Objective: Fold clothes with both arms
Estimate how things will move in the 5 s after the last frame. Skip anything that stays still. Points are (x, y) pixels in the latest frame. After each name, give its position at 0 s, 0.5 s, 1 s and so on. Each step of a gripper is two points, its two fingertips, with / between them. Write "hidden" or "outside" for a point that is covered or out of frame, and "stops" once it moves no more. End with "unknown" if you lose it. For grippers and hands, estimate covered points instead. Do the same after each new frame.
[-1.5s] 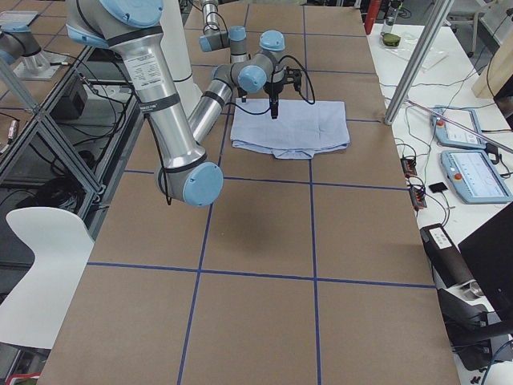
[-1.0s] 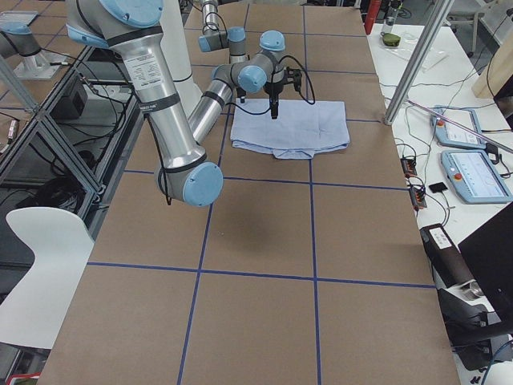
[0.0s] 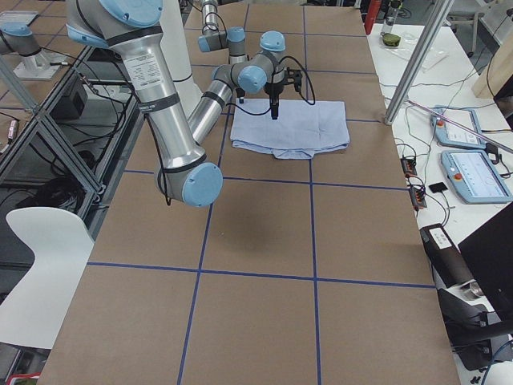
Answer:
robot's right gripper: (274, 102)/(274, 119) (274, 103)/(275, 119) (273, 101)/(274, 118) (268, 100)/(265, 116) (257, 104)/(252, 119) (247, 114)/(240, 127) (244, 124)/(237, 137) (243, 129)/(235, 141) (243, 132)/(235, 144) (243, 133)/(235, 145) (242, 137)/(237, 144)

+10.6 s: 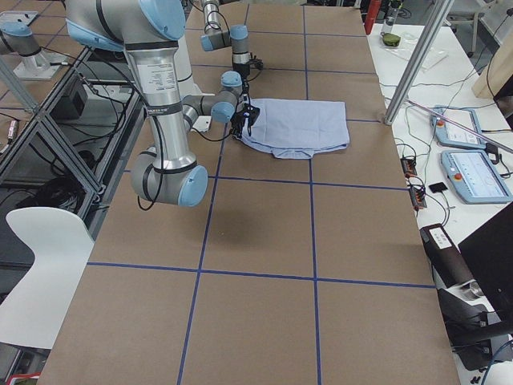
light blue shirt: (292, 127) (279, 124) (266, 120) (253, 117) (253, 117) (254, 117) (256, 119) (259, 120) stops
robot's left gripper: (244, 101)/(244, 101) (243, 93)/(243, 93) (232, 81)/(232, 81) (215, 64)/(215, 64) (214, 62)/(214, 62) (232, 64)/(232, 65) (252, 77)/(252, 77) (264, 76)/(264, 76) (276, 88)/(276, 88) (281, 92)/(281, 92) (286, 96)/(286, 96)
robot's right gripper: (240, 137)/(239, 137) (237, 131)/(237, 132) (223, 112)/(223, 113) (209, 91)/(209, 91) (215, 89)/(214, 90) (237, 100)/(237, 100) (252, 108)/(251, 109) (263, 111)/(262, 112) (272, 115)/(271, 116) (275, 122)/(274, 122) (275, 126)/(274, 126)

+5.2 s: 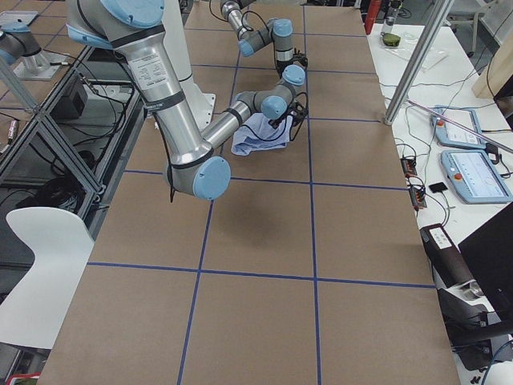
robot's left gripper: (286, 97)/(286, 97) (287, 98)/(287, 98) (292, 90)/(295, 94) (294, 68)/(299, 76) (292, 60)/(296, 68) (291, 60)/(295, 68) (291, 60)/(295, 68) (293, 58)/(297, 66) (309, 39)/(308, 48) (319, 4)/(315, 13) outside
robot's right gripper: (275, 127)/(275, 128) (279, 128)/(275, 132) (289, 121)/(277, 132) (285, 109)/(277, 123) (272, 108)/(268, 123) (282, 115)/(281, 128) (298, 122)/(299, 133) (310, 123)/(311, 136) (327, 140)/(332, 156) (344, 176)/(355, 196) (322, 226)/(331, 253)

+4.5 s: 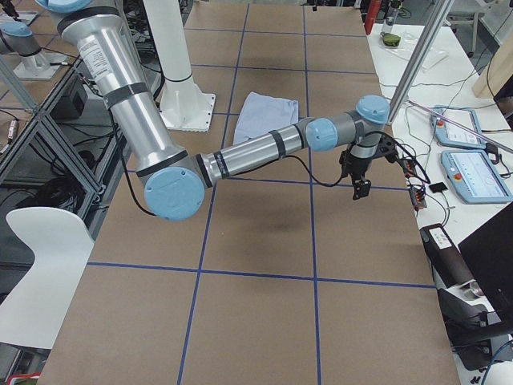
robot's left gripper: (319, 3)/(315, 12) outside outside outside outside outside stops
robot's right gripper: (343, 179)/(354, 199) (321, 228)/(330, 255) (303, 245)/(309, 274) (294, 258)/(297, 289) (293, 258)/(296, 289) (293, 257)/(295, 288) (287, 255)/(288, 285) (269, 250)/(266, 280) stops

